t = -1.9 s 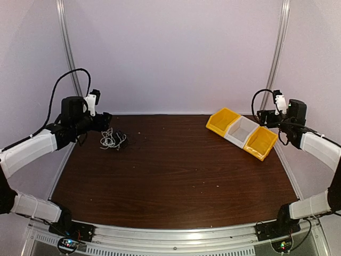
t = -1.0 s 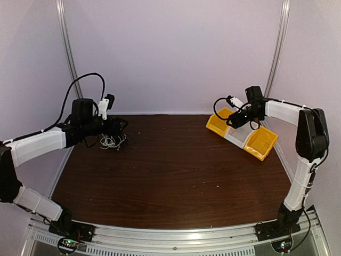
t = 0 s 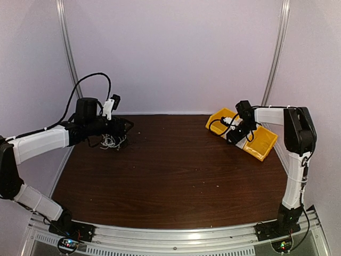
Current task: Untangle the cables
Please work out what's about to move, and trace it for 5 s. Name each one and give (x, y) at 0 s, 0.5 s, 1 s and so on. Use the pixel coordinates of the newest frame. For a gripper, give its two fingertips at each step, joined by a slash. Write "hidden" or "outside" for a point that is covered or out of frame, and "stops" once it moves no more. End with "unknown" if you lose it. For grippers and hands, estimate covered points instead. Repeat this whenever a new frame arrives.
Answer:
yellow and white three-compartment bin: (241, 133) (220, 142) (206, 151) stops
thin purple cable: (125, 141) (125, 141) (125, 141) (125, 141) (125, 141) (125, 141) (132, 162) (147, 190) (148, 193) stops
white cable: (110, 139) (110, 139) (110, 139) (110, 139) (110, 139) (110, 140) (113, 164) (125, 189) (125, 186) stops
white cable: (114, 140) (114, 140) (114, 140) (114, 140) (114, 140) (114, 141) (117, 165) (129, 192) stops
bundle of thin black cables: (120, 140) (120, 140) (120, 140) (120, 140) (120, 140) (120, 140) (126, 161) (140, 188) stops
robot's left gripper: (122, 122)/(134, 125) (122, 122)/(134, 125) (123, 122)/(135, 126) (113, 120)/(129, 123) (102, 127)/(119, 125) (110, 133)/(125, 131) (123, 156)/(136, 156) (134, 184)/(146, 186) (128, 159)/(147, 165) (106, 112)/(126, 115) (99, 121)/(117, 127)
robot's right gripper: (227, 143)/(233, 139) (211, 157)/(212, 154) (202, 171)/(202, 167) (204, 161)/(206, 149) (228, 150)/(234, 140) (226, 148)/(231, 138) (225, 150)/(230, 140) (224, 153)/(229, 143) (224, 153)/(228, 144) (196, 141)/(197, 129) (163, 168)/(163, 160)

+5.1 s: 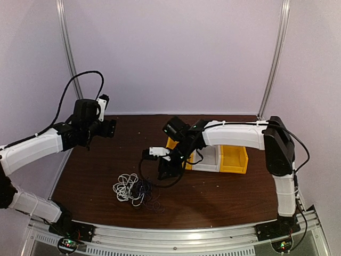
thin purple cable: (148, 193) (148, 193) (148, 192) (149, 188) (153, 184) (156, 163) (167, 122) (189, 105) (185, 114) (185, 129) (185, 144)
robot's left gripper: (96, 118)/(115, 124) (94, 116)/(113, 122) (100, 118)/(118, 124) (121, 137)/(130, 148) (144, 169)/(152, 180) (146, 174)/(148, 176) (138, 184)/(140, 185) (136, 182)/(138, 183) (130, 158)/(132, 159) (109, 133)/(110, 133) (113, 108)/(113, 108)
robot's right gripper: (160, 179)/(160, 171) (156, 188)/(156, 181) (155, 183)/(155, 183) (160, 167)/(160, 167) (160, 167)/(160, 167) (159, 152)/(159, 152) (199, 58)/(199, 58) (219, 48)/(219, 48) (209, 70)/(209, 70) (198, 118)/(198, 118) (192, 122)/(192, 122)

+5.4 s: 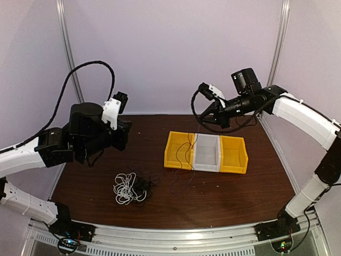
thin purple cable: (185, 157) (208, 127) (225, 102) (236, 107) (225, 101) (226, 89) (213, 87) (192, 90) (183, 101) (183, 111) (184, 122)
robot's left gripper: (130, 123)/(130, 123) (120, 110)/(120, 110) (166, 142)/(175, 149) (205, 143)/(213, 153) (166, 155)/(174, 164) (120, 121)/(138, 125) (102, 119)/(117, 120) (101, 116)/(116, 118) (102, 116)/(116, 118) stops
robot's right gripper: (199, 120)/(199, 119) (239, 86)/(239, 86) (248, 57)/(248, 57) (248, 60)/(248, 60) (247, 58)/(247, 58) (244, 38)/(244, 38) (231, 37)/(231, 37) (205, 34)/(205, 34) (196, 60)/(196, 60) (200, 53)/(200, 53) (199, 52)/(199, 52)

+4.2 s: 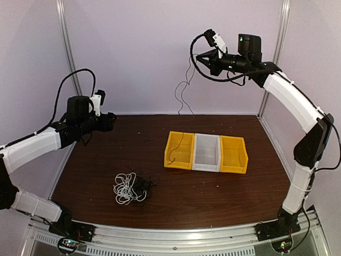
thin purple cable: (183, 105) (184, 116) (184, 127) (181, 132) (173, 131) (178, 141) (179, 148) (177, 155) stops
robot's right gripper: (197, 58)/(197, 58) (200, 53)/(200, 53) (196, 74)/(196, 74) (181, 99)/(181, 99) (181, 87)/(181, 87) (185, 102)/(185, 102) (186, 120)/(186, 120) (179, 144)/(179, 144) (181, 148)/(182, 147) (186, 135)/(189, 129) (180, 161)/(181, 153)

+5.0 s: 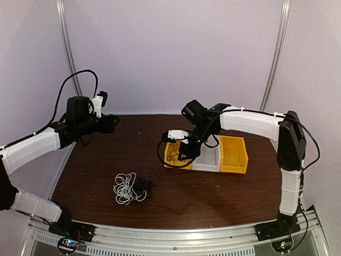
thin purple cable: (175, 156) (174, 156) (174, 156) (174, 156) (177, 151) (179, 147) (178, 151) stops
robot's left gripper: (105, 117)/(119, 120) (105, 117)/(119, 120) (105, 117)/(119, 120) (105, 117)/(119, 120) (105, 117)/(119, 120) (105, 117)/(119, 120) (105, 117)/(119, 120) (105, 117)/(119, 120) (125, 131)/(138, 135) (109, 169)/(122, 171) (107, 176)/(118, 178)
robot's right gripper: (180, 160)/(181, 152) (177, 157)/(178, 153) (177, 156)/(178, 150) (177, 155)/(177, 155) (181, 142)/(181, 142) (182, 131)/(182, 131) (182, 145)/(182, 145) (188, 133)/(192, 127) (213, 139)/(217, 133) (209, 148)/(212, 141) (212, 164)/(206, 153)

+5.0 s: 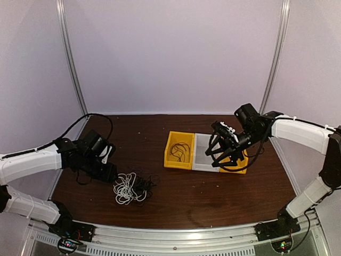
white cable: (125, 186) (125, 186) (125, 186) (125, 186) (125, 186) (125, 186) (125, 183) (124, 146) (123, 115) (131, 124) (145, 140)
robot's left gripper: (108, 176)/(117, 178) (113, 175)/(114, 175) (110, 170)/(119, 172) (115, 172)/(117, 172) (112, 170)/(121, 172) (117, 175)/(120, 176) (120, 176)/(121, 176) (122, 136)/(122, 136) (112, 95)/(112, 95) (124, 113)/(124, 113) (144, 129)/(144, 129)
robot's right gripper: (212, 166)/(206, 154) (213, 168)/(205, 157) (193, 151)/(180, 136) (194, 147)/(177, 131) (182, 160)/(176, 144) (183, 169)/(179, 153) (182, 172)/(178, 157) (165, 155)/(165, 142) (141, 140)/(143, 127) (149, 126)/(151, 114) (156, 127)/(158, 117)

